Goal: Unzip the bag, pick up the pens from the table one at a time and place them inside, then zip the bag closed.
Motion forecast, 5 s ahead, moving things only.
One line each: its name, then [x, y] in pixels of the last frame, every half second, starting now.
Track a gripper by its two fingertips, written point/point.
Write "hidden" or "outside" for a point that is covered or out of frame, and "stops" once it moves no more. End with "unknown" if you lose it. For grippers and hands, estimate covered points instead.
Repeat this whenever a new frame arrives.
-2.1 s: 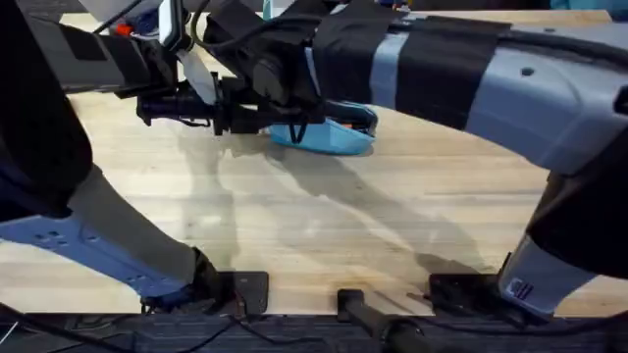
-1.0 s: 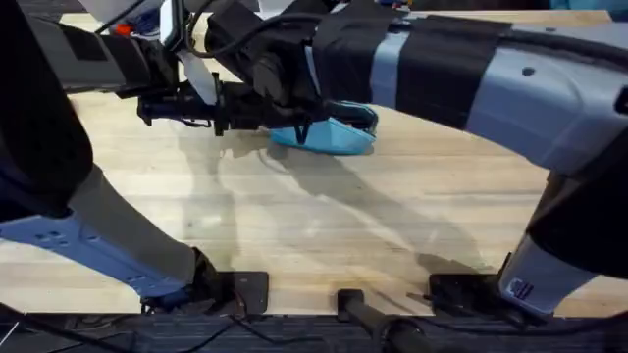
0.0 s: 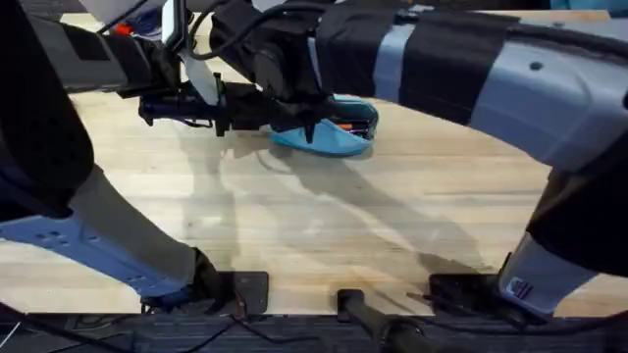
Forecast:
robot's right gripper: [307, 118]/[307, 118] [307, 118]/[307, 118] [313, 119]/[313, 119] [322, 124]/[322, 124] [334, 125]/[334, 125] [338, 125]/[338, 125] [371, 133]/[371, 133] [379, 124]/[379, 124] [359, 91]/[406, 75] [350, 94]/[411, 76] [361, 112]/[425, 96]

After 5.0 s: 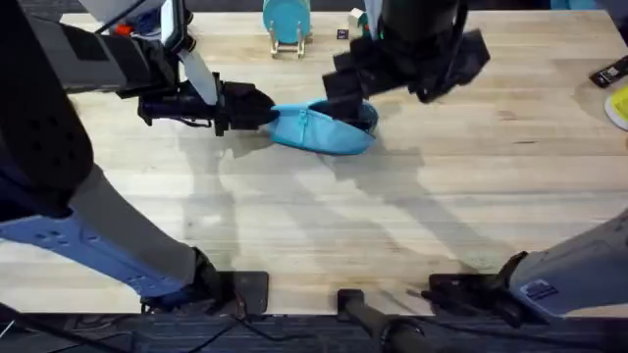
robot's right gripper: [361, 112]/[425, 96] [357, 120]/[418, 115] [314, 134]/[374, 132] [293, 130]/[351, 133] [276, 128]/[330, 132] [284, 117]/[333, 124] [279, 119]/[325, 124] [282, 121]/[324, 125] [288, 119]/[326, 122] [300, 117]/[323, 119] [312, 116]/[312, 116]

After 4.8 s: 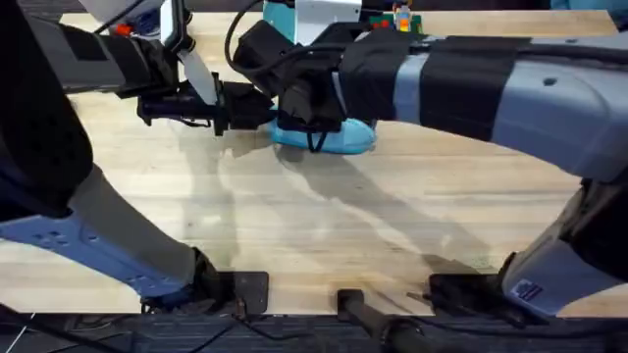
robot's right gripper: [312, 116]/[312, 116] [314, 118]/[314, 118] [312, 112]/[313, 112] [310, 110]/[310, 110] [309, 109]/[309, 109] [307, 112]/[307, 112] [314, 112]/[314, 112] [333, 111]/[333, 111] [360, 127]/[360, 127] [361, 128]/[372, 125] [337, 106]/[376, 84]

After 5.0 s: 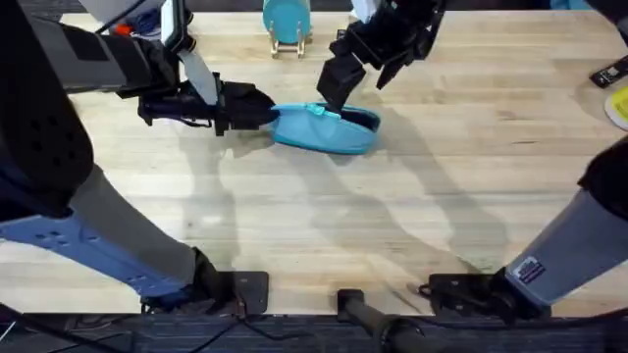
robot's right gripper: [337, 106]/[376, 84] [337, 106]/[364, 74] [328, 108]/[351, 70] [314, 122]/[335, 81] [311, 134]/[335, 94] [303, 137]/[327, 100] [303, 140]/[325, 109] [299, 137]/[320, 106] [300, 133]/[322, 100] [300, 134]/[322, 100] [307, 124]/[317, 108]

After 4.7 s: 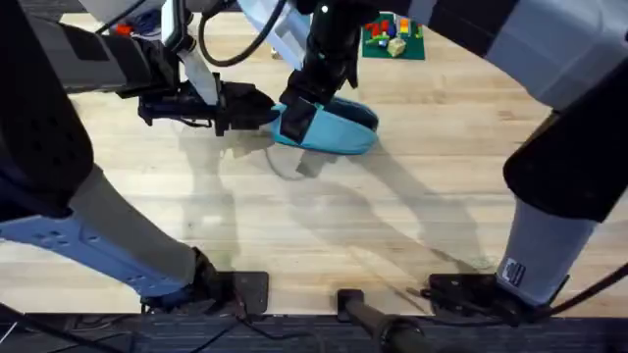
robot's right gripper: [300, 134]/[322, 100] [312, 116]/[312, 116] [318, 121]/[318, 121] [323, 108]/[324, 108] [352, 81]/[353, 81] [396, 79]/[396, 79] [378, 94]/[417, 61] [341, 71]/[389, 65] [315, 54]/[361, 67] [306, 85]/[345, 101] [300, 92]/[336, 110]

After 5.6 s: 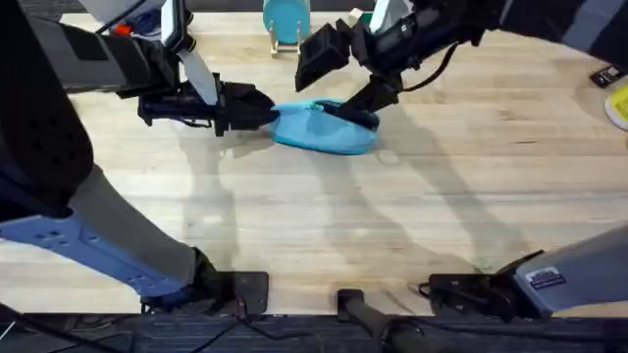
robot's right gripper: [301, 86]/[338, 108] [302, 92]/[338, 111] [296, 89]/[333, 106] [287, 89]/[324, 109] [278, 78]/[315, 101] [264, 71]/[299, 98] [262, 58]/[297, 83] [276, 62]/[314, 74] [308, 64]/[346, 44] [330, 44]/[369, 8] [347, 59]/[382, 14]

